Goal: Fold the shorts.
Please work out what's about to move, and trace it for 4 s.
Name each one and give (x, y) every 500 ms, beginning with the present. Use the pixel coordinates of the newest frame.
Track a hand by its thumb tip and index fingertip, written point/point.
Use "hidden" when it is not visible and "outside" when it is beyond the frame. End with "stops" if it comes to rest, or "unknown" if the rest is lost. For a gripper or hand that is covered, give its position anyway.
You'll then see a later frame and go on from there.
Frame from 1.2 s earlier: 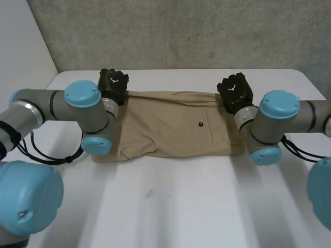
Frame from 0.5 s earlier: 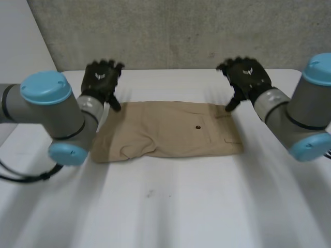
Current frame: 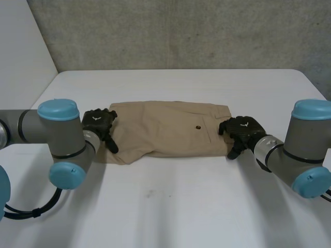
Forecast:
tan shorts: (168, 131) (171, 135) (174, 139) (177, 143) (170, 153) (169, 152) (170, 151) stops
left black robot hand: (115, 151)/(115, 114) (111, 147)/(112, 107) (107, 143)/(110, 100) (103, 138)/(107, 93) (133, 139)/(136, 92) (140, 150)/(142, 120) (137, 147)/(142, 124) (145, 144)/(154, 118) (146, 166)/(156, 130)
right black robot hand: (230, 157)/(220, 133) (207, 163)/(192, 142) (184, 169)/(164, 151) (160, 175)/(137, 160) (181, 167)/(153, 131) (195, 159)/(176, 120) (198, 157)/(182, 117) (202, 149)/(191, 110) (200, 163)/(184, 129)

